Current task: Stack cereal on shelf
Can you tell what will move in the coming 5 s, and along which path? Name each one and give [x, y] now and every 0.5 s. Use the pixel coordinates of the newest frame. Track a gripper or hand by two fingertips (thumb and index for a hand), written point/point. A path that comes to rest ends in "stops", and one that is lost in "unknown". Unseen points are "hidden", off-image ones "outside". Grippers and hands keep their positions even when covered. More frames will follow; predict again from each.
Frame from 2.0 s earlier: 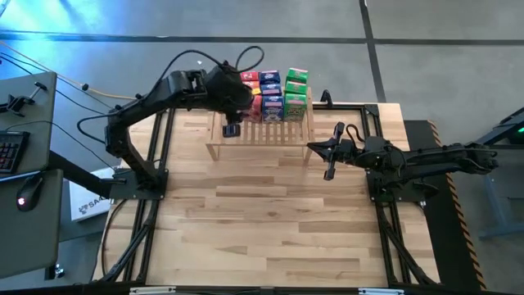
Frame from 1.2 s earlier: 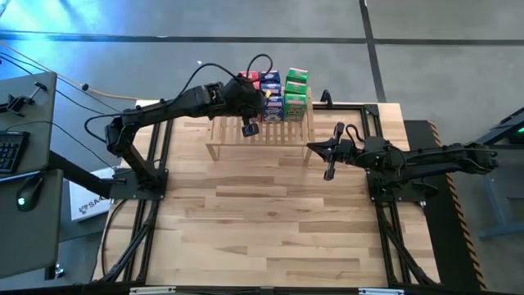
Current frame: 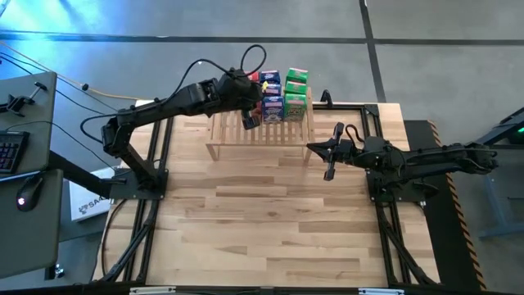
robot's left gripper: [260, 98]/[260, 98] [257, 97]/[257, 97] [262, 96]/[262, 96] [276, 105]/[276, 105] [276, 105]/[276, 105] [274, 103]/[274, 103] [272, 103]/[272, 103] [276, 106]/[276, 106] [281, 124]/[281, 124] [259, 137]/[259, 137] [237, 149]/[237, 149]

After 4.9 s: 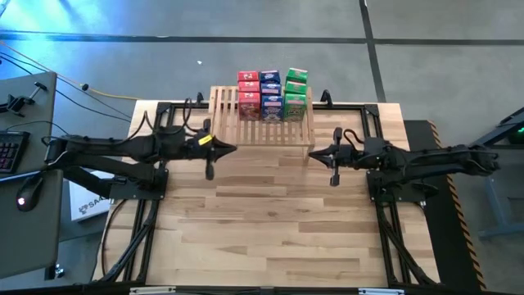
robot's left gripper: [238, 148]/[238, 148] [235, 150]/[235, 150] [224, 156]/[224, 156] [210, 155]/[210, 155] stops
robot's right gripper: [308, 154]/[308, 154] [316, 164]/[316, 164] [317, 162]/[317, 162] [323, 162]/[323, 162] [330, 158]/[330, 158] [330, 153]/[330, 153] stops

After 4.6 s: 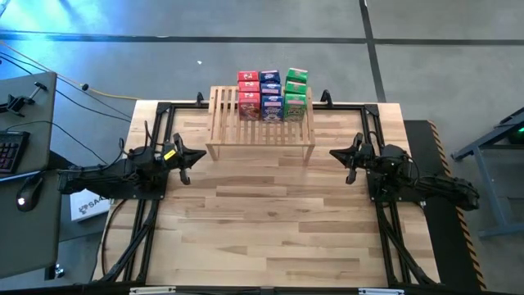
human hand: outside outside outside outside outside outside outside [2, 224]/[8, 209] [7, 197]/[19, 182] stops

